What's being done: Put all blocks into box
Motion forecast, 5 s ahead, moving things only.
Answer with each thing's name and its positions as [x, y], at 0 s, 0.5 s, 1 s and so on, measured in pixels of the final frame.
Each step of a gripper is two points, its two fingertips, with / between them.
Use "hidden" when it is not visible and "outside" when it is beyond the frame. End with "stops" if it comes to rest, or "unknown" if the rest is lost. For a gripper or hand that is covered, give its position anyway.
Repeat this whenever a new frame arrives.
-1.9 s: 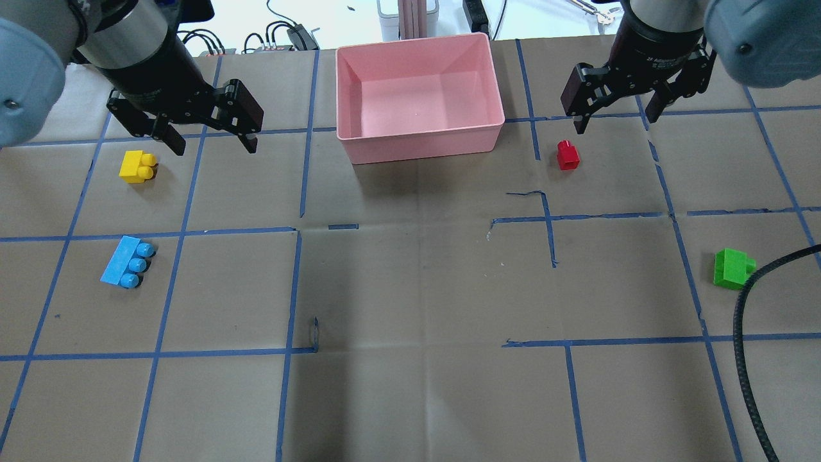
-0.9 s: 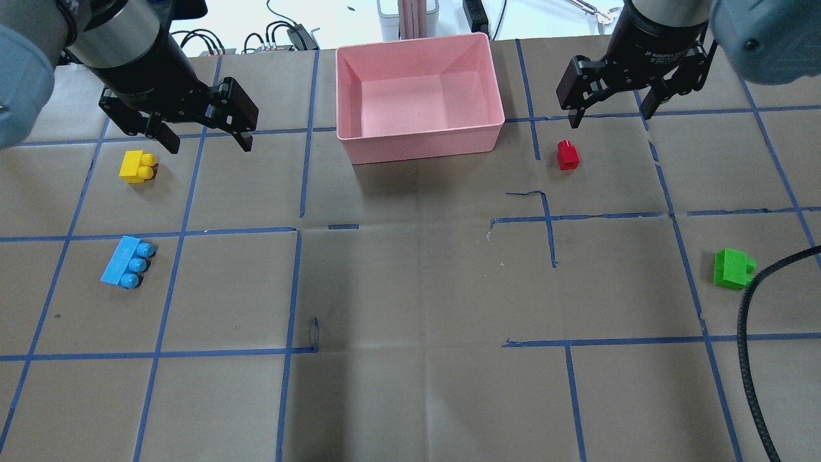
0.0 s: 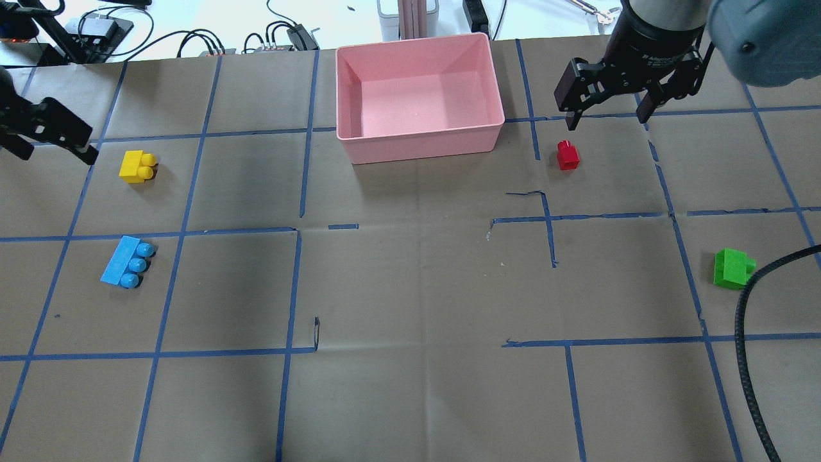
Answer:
blue block: [128, 262] [128, 262] [128, 262] [128, 262] [128, 262] [128, 262] [128, 262] [128, 262] [127, 261] [126, 261] [120, 234]
robot's left gripper: [35, 157]/[94, 160] outside/[23, 206] [29, 212]/[72, 220] [74, 216]/[111, 221] [98, 233]/[136, 240] [113, 248]/[149, 254] [114, 257]/[150, 265] [115, 259]/[150, 267] [117, 257]/[150, 264] [123, 256]/[148, 261] [119, 238]/[143, 245]
robot's right gripper: [572, 125]/[636, 119] [581, 123]/[645, 115] [693, 112]/[755, 101] [778, 123]/outside [778, 164]/outside [767, 198]/outside [768, 229]/[820, 239] [737, 241]/[786, 252] [703, 243]/[746, 251] [710, 248]/[754, 254] [723, 257]/[768, 264]

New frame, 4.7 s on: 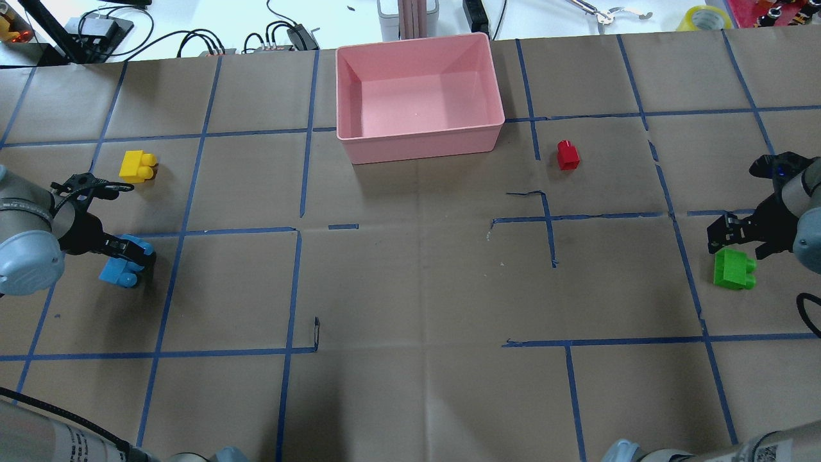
blue block: [126, 261] [117, 220] [112, 164] [175, 114] [280, 82] [358, 80] [384, 107] [395, 124] stops
green block: [734, 269] [734, 269] [736, 270] [736, 271] [736, 271] [739, 267] [739, 210] [696, 154] [593, 117] [489, 80] [421, 68]
robot's left gripper: [123, 255]/[147, 260] [114, 216]/[139, 224] [90, 154]/[116, 159] [166, 108]/[196, 108] [273, 74]/[303, 67] [346, 76]/[375, 68] [375, 99]/[402, 92] [363, 88]/[406, 75] [303, 50]/[350, 36] [185, 57]/[233, 50] [76, 110]/[120, 112]
robot's right gripper: [713, 250]/[758, 256] [725, 261]/[771, 268] [723, 265]/[769, 272] [719, 270]/[764, 277] [719, 271]/[762, 278] [724, 270]/[757, 276] [742, 232]/[776, 238] [673, 124]/[705, 125] [526, 46]/[555, 51] [416, 38]/[444, 43] [404, 55]/[432, 60]

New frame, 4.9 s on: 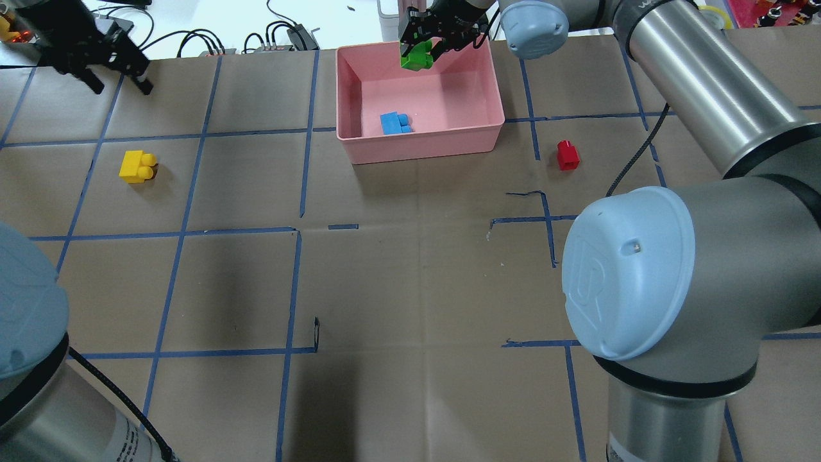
green block: [417, 54] [429, 100] stops
yellow block: [137, 167] [137, 167] [137, 167] [137, 167] [135, 165] [133, 162] [130, 160] [119, 123] [188, 75] [299, 67] [365, 82]
small red block: [567, 155] [567, 155] [567, 155] [567, 155] [567, 155] [567, 155] [567, 155] [567, 155] [570, 153] [577, 116] [546, 71]
robot's left gripper: [102, 93]/[147, 92] [72, 138]/[116, 140] [103, 153]/[144, 153] [119, 159]/[158, 159] [125, 163]/[162, 165] [131, 164]/[159, 166] [128, 160]/[153, 162] [110, 125]/[137, 127] [168, 69]/[197, 69] [298, 64]/[327, 59] [362, 86]/[389, 81]
robot's right gripper: [404, 53]/[431, 57] [402, 52]/[442, 57] [485, 30]/[529, 32] [564, 60]/[612, 58] [567, 109]/[612, 107] [559, 139]/[601, 138] [552, 160]/[592, 159] [551, 162]/[588, 161] [559, 161]/[578, 161] [569, 123]/[586, 124] [542, 59]/[558, 63]

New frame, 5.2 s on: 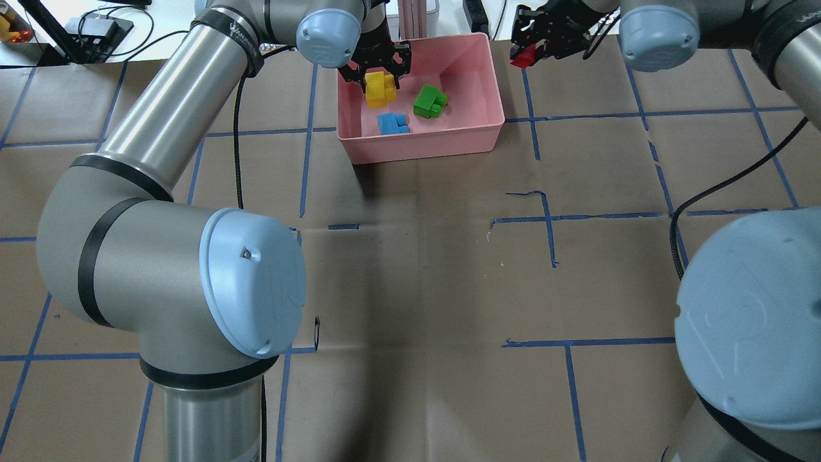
small red block: [525, 55] [475, 70] [433, 82] [420, 120] stops
robot's left gripper: [365, 87]/[394, 83] [324, 60]/[369, 53] [240, 45]/[289, 40] [198, 81]/[255, 77] [179, 121]/[243, 116] [170, 133]/[236, 129] [170, 138]/[236, 138] [185, 151]/[249, 152] stops
robot's right gripper: [512, 55]/[527, 61] [454, 70]/[468, 77] [423, 79]/[438, 88] [414, 65]/[451, 86] [453, 56]/[495, 72] [511, 92]/[562, 93] [541, 107]/[606, 103] [578, 173]/[647, 162] [581, 177]/[650, 169] stops

